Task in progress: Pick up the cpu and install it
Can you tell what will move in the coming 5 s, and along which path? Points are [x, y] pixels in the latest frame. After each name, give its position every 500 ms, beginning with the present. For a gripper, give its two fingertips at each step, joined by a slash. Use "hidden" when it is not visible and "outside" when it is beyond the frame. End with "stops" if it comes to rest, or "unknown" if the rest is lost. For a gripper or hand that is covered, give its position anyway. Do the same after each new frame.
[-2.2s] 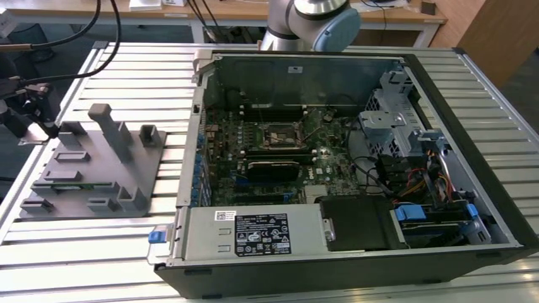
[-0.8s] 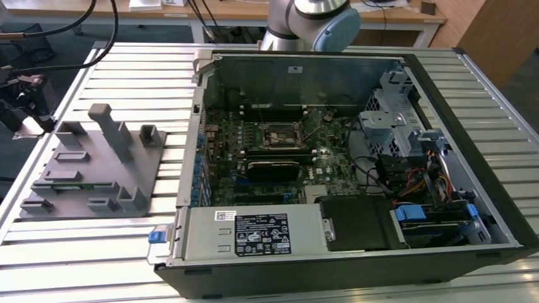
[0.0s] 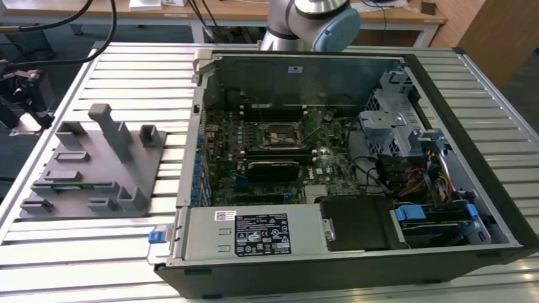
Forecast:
silver square CPU: [26, 125] [24, 122] [22, 120] [20, 117] [17, 114] [14, 110] [12, 106] [9, 102] [6, 98] [3, 93] [1, 89]
gripper: [54, 140]/[27, 140] [53, 137]/[25, 138] [51, 135]/[24, 135] [49, 133]/[22, 133] [48, 130]/[20, 130] [45, 126]/[17, 127] [43, 123]/[14, 123] [41, 119]/[11, 120] [38, 116]/[8, 116] [35, 112]/[5, 112] [32, 108]/[2, 108]

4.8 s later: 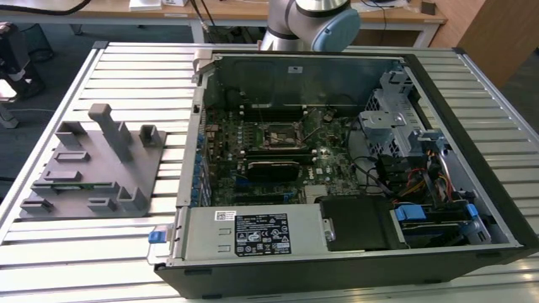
silver square CPU: [2, 90] [1, 86] [1, 83] [0, 79] hidden hidden hidden hidden hidden hidden hidden
gripper: [33, 109]/[3, 109] [31, 105]/[0, 105] [28, 101]/outside [25, 97]/outside [22, 92]/outside [19, 87]/outside [15, 81]/outside [11, 75]/outside [11, 75]/outside [14, 74]/outside [20, 74]/outside

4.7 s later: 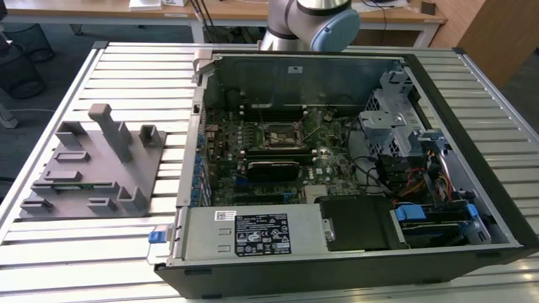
silver square CPU: hidden hidden hidden [0, 51] [5, 52] [9, 52] [14, 52] [18, 52] [23, 52] [29, 52] [34, 52]
gripper: [17, 74]/outside [22, 74]/outside [27, 74]/outside [31, 74]/outside [37, 74]/[4, 74] [43, 74]/[10, 74] [48, 74]/[15, 74] [53, 74]/[21, 73] [58, 73]/[25, 73] [63, 73]/[30, 73] [68, 73]/[35, 73]

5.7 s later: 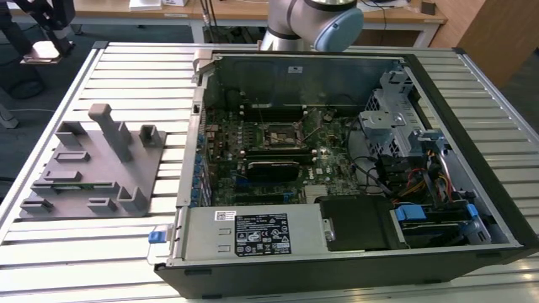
silver square CPU: [41, 52] [46, 52] [52, 52] [57, 52] [62, 52] [67, 52] [73, 52] [79, 52] [87, 52] [96, 52] [105, 52]
gripper: [74, 73]/[42, 73] [79, 73]/[46, 73] [83, 73]/[51, 73] [88, 73]/[55, 73] [92, 73]/[60, 73] [97, 73]/[65, 72] [102, 72]/[71, 72] [107, 72]/[76, 72] [114, 72]/[83, 72] [123, 72]/[92, 72] [131, 72]/[100, 72]

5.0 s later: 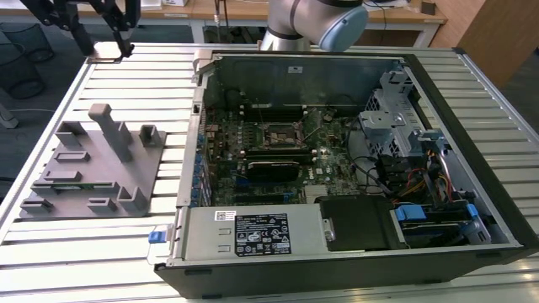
silver square CPU: [105, 52] [115, 52] [124, 52] [133, 52] [142, 52] [151, 52] [159, 52] [169, 52] [180, 52] [194, 52] [208, 52]
gripper: [131, 72]/[100, 72] [141, 72]/[110, 71] [149, 71]/[118, 71] [157, 71]/[126, 71] [165, 71]/[134, 71] [173, 71]/[143, 71] [181, 71]/[150, 70] [190, 70]/[160, 70] [200, 70]/[170, 70] [210, 70]/[180, 70] [226, 69]/[196, 69]

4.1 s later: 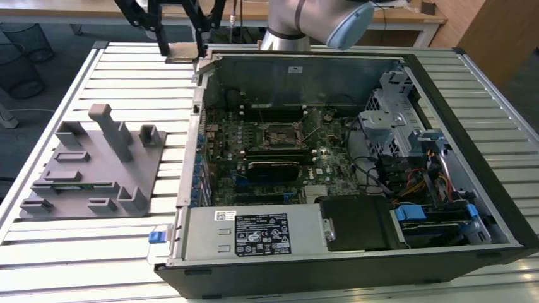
silver square CPU: [183, 52] [197, 52] [211, 52] [224, 52] [237, 52] [252, 52] [265, 52] [278, 53] [290, 53] [295, 53] [298, 53]
gripper: [202, 70]/[172, 70] [213, 70]/[183, 70] [229, 69]/[199, 69] [241, 69]/[211, 69] [253, 68]/[223, 68] [266, 68]/[237, 68] [281, 67]/[252, 67] [292, 67]/[264, 67] [302, 67]/[274, 67] [306, 66]/[278, 66] [308, 67]/[281, 67]

